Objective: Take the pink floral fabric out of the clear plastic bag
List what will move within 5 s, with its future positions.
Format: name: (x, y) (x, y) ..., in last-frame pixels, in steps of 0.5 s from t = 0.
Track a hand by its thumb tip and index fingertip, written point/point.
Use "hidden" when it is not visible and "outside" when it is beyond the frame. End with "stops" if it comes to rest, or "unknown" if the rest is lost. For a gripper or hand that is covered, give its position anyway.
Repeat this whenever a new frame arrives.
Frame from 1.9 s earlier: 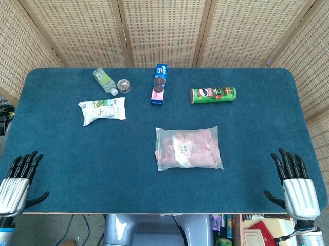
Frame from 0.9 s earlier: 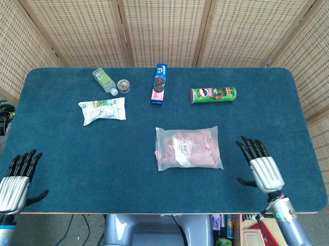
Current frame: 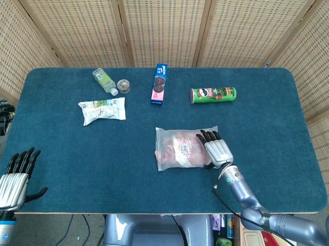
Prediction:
clear plastic bag: (189, 149) (188, 149) (182, 149) (163, 151) (144, 148) (139, 146) (140, 146) (141, 146) stops
pink floral fabric: (187, 149) (187, 149) (181, 151) (162, 153) (142, 150) (138, 147) (139, 147) (140, 147) (142, 147) stops
left robot hand: (47, 188)/(40, 151) (48, 188)/(41, 151) (48, 188)/(42, 151) (64, 176)/(63, 141) (89, 159)/(94, 132) (107, 154)/(112, 131) (111, 154)/(116, 133) (113, 157)/(119, 131) (117, 157)/(125, 131) (119, 158)/(127, 132) (121, 158)/(128, 134)
right robot hand: (204, 167)/(196, 135) (204, 166)/(195, 136) (202, 162)/(198, 145) (186, 161)/(179, 144) (168, 158)/(161, 140) (164, 157)/(157, 138) stops

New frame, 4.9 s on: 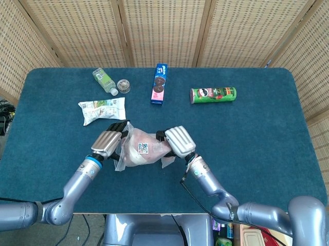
clear plastic bag: (143, 147) (143, 147) (146, 147) (153, 147) (157, 146) (159, 145) (158, 145) stops
pink floral fabric: (143, 147) (143, 147) (147, 147) (154, 147) (158, 146) (160, 145) (159, 145) (157, 144) stops
left robot hand: (121, 158)/(128, 134) (120, 156)/(128, 135) (123, 153)/(132, 135) (131, 151)/(139, 135) (138, 148)/(144, 133) (141, 146)/(148, 132) (140, 145)/(147, 132) (139, 144)/(146, 131) (140, 145)/(146, 132) (139, 144)/(146, 132) (138, 144)/(144, 131)
right robot hand: (164, 156)/(157, 136) (165, 156)/(157, 137) (168, 158)/(160, 136) (181, 161)/(171, 134) (205, 162)/(190, 139) (189, 165)/(178, 165) (181, 162)/(172, 167) (179, 160)/(171, 165) (175, 160)/(168, 165) (173, 159)/(166, 165) (170, 158)/(164, 164)

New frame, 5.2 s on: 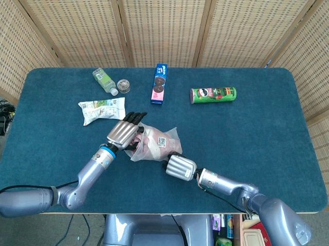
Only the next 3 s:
clear plastic bag: (156, 143) (155, 143) (155, 143) (153, 140) (168, 133) (186, 128) (192, 129)
pink floral fabric: (155, 143) (155, 143) (154, 142) (151, 139) (124, 125) (89, 117) (84, 120)
left robot hand: (137, 143)/(143, 131) (136, 143)/(142, 131) (135, 143)/(141, 130) (131, 138)/(137, 125) (97, 121)/(102, 106) (66, 111)/(68, 96) (58, 117)/(53, 87)
right robot hand: (169, 157)/(164, 164) (168, 156)/(164, 164) (168, 157)/(164, 165) (173, 155)/(168, 163) (196, 144)/(191, 151) (218, 135)/(211, 143) (224, 125)/(212, 135)

